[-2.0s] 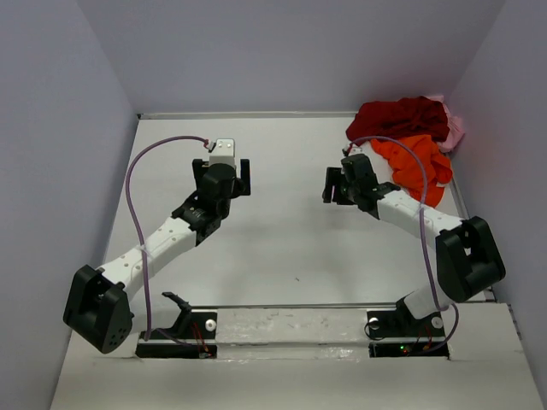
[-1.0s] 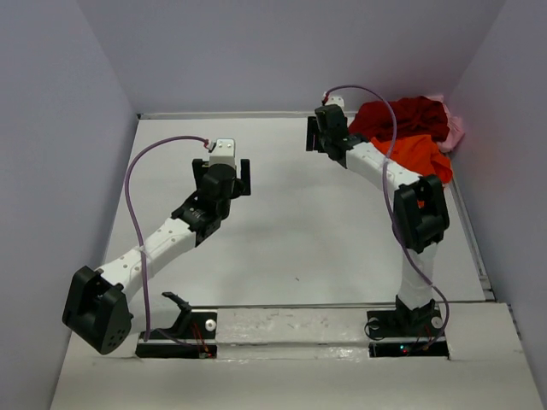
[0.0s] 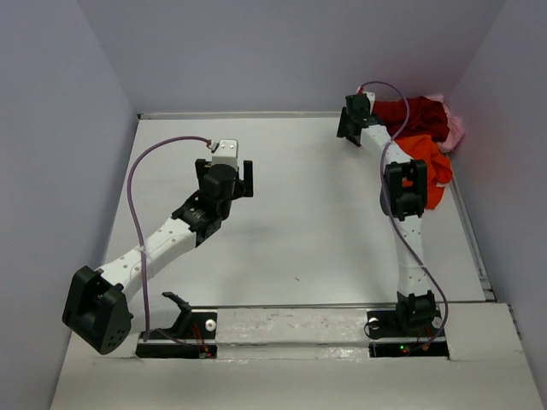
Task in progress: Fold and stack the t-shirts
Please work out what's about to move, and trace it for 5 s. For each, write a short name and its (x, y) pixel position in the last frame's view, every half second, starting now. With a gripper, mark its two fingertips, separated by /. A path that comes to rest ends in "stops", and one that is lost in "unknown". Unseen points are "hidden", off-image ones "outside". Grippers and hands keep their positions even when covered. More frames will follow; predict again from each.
dark red t-shirt: (398, 120) (398, 120) (397, 121) (390, 125) (364, 137) (319, 164) (298, 210) (292, 220) (294, 218) (297, 216) (315, 202)
orange t-shirt: (419, 165) (419, 165) (419, 165) (418, 165) (414, 166) (381, 176) (367, 183) (366, 184) (366, 184) (367, 182) (379, 169)
robot's left gripper: (216, 175)/(245, 176) (218, 175)/(248, 177) (219, 175)/(248, 177) (218, 175)/(248, 177) (218, 175)/(248, 177) (214, 173)/(244, 175) (209, 173)/(240, 173) (203, 171)/(234, 170) (214, 173)/(244, 174) stops
robot's right gripper: (347, 134)/(364, 137) (352, 138)/(365, 141) (358, 143)/(358, 143) (358, 150)/(358, 150) (335, 115)/(335, 115) (292, 124)/(292, 124) (268, 182)/(273, 176) (301, 168)/(319, 164) (333, 190)/(348, 189) (356, 200)/(371, 201) (368, 176)/(383, 179)

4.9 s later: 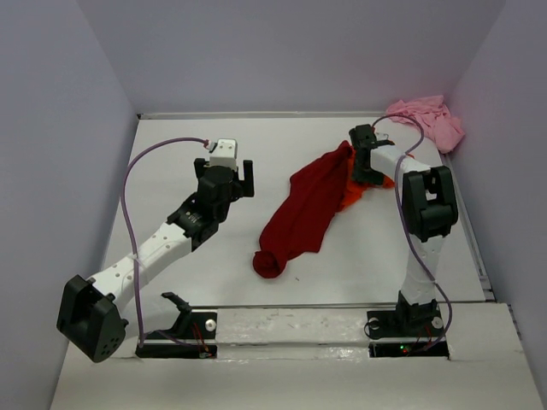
dark red t-shirt: (308, 207) (343, 184) (348, 179) (352, 177) (351, 183) (352, 177) (357, 151) (342, 154) (298, 202) (293, 205) (288, 209)
orange t-shirt: (373, 174) (398, 148) (401, 141) (403, 137) (403, 137) (403, 137) (403, 137) (398, 139) stops
robot's right gripper: (363, 182)/(377, 184) (392, 158)/(405, 163) (387, 144)/(400, 149) (368, 113)/(384, 118) (341, 153)/(359, 156) (353, 156)/(353, 156) (364, 98)/(364, 98) (347, 98)/(347, 98) (297, 159)/(297, 159) (276, 189)/(294, 186) (316, 166)/(337, 166)

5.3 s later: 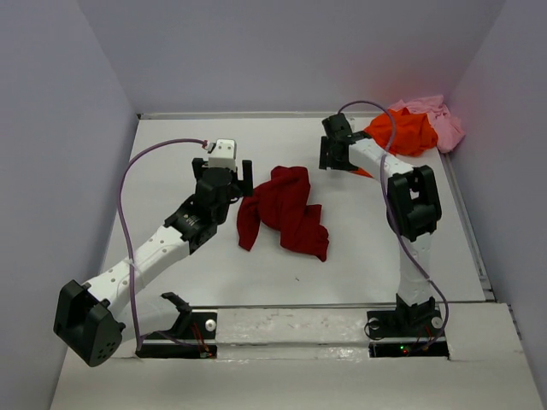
orange t-shirt: (394, 141) (394, 141) (395, 139) (402, 137) (414, 138) (403, 140) (397, 142) stops
robot's right gripper: (328, 168)/(348, 169) (342, 162)/(361, 167) (356, 148)/(372, 155) (378, 141)/(392, 151) (409, 141)/(421, 153) (390, 117)/(402, 129) (346, 130)/(361, 137) (310, 196)/(327, 198) (305, 216)/(324, 215) (312, 218)/(330, 218) (308, 211)/(322, 212)

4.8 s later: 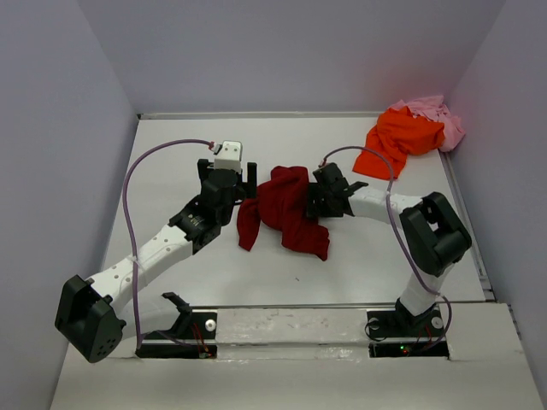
dark red t-shirt: (286, 210) (287, 199) (288, 188) (288, 177) (304, 176) (308, 182) (302, 195) (297, 206) stops
robot's right gripper: (308, 213)/(325, 213) (312, 210)/(312, 210) (314, 194)/(314, 194) (312, 137)/(312, 137) (314, 103)/(314, 103) (300, 136)/(300, 136) (281, 204)/(293, 202) (301, 195)/(320, 191) (311, 202)/(330, 200) (322, 198)/(322, 198) (304, 160)/(304, 160)

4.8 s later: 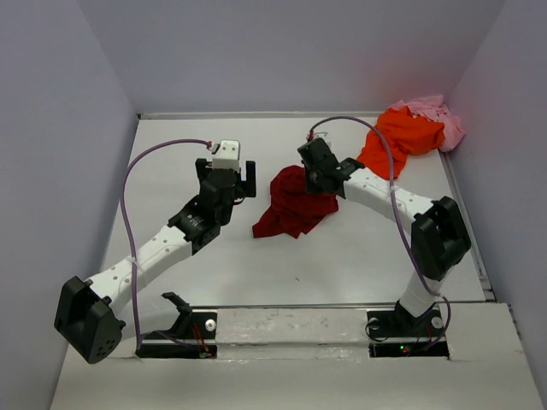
dark red t-shirt: (297, 202) (296, 202) (295, 201) (294, 201) (294, 200) (295, 200) (295, 200) (295, 200) (295, 199) (298, 192) (308, 177)
robot's right gripper: (314, 185)/(314, 185) (283, 147)/(283, 147) (265, 186)/(274, 183) (275, 167)/(293, 163) (302, 169)/(320, 167) (299, 174)/(316, 171) (296, 173)/(307, 172) (297, 168)/(299, 168) (298, 168)/(298, 168) (308, 126)/(308, 126) (328, 93)/(328, 93)

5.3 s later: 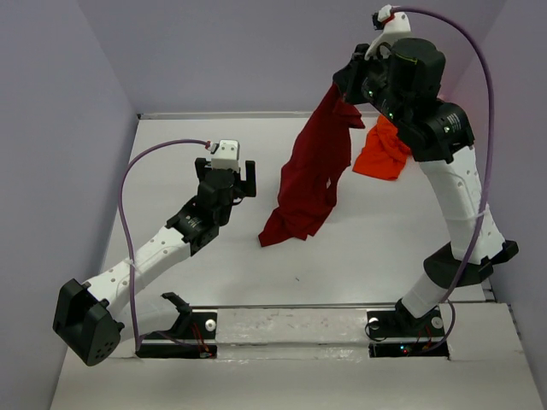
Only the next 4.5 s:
dark red t-shirt: (314, 167) (312, 177) (298, 198) (283, 210) (283, 215) (302, 214) (300, 220) stops
robot's left gripper: (218, 170)/(249, 172) (216, 170)/(247, 172) (211, 169)/(242, 170) (199, 169)/(232, 167) (197, 170)/(230, 168) (201, 171)/(233, 169) stops
robot's right gripper: (332, 73)/(332, 73) (320, 82)/(320, 82) (276, 141)/(276, 141) (210, 148)/(210, 148) (284, 125)/(284, 125) (356, 131)/(356, 131) (350, 179)/(350, 179) (284, 215)/(284, 215) (270, 232)/(287, 222) (288, 225)/(307, 218)

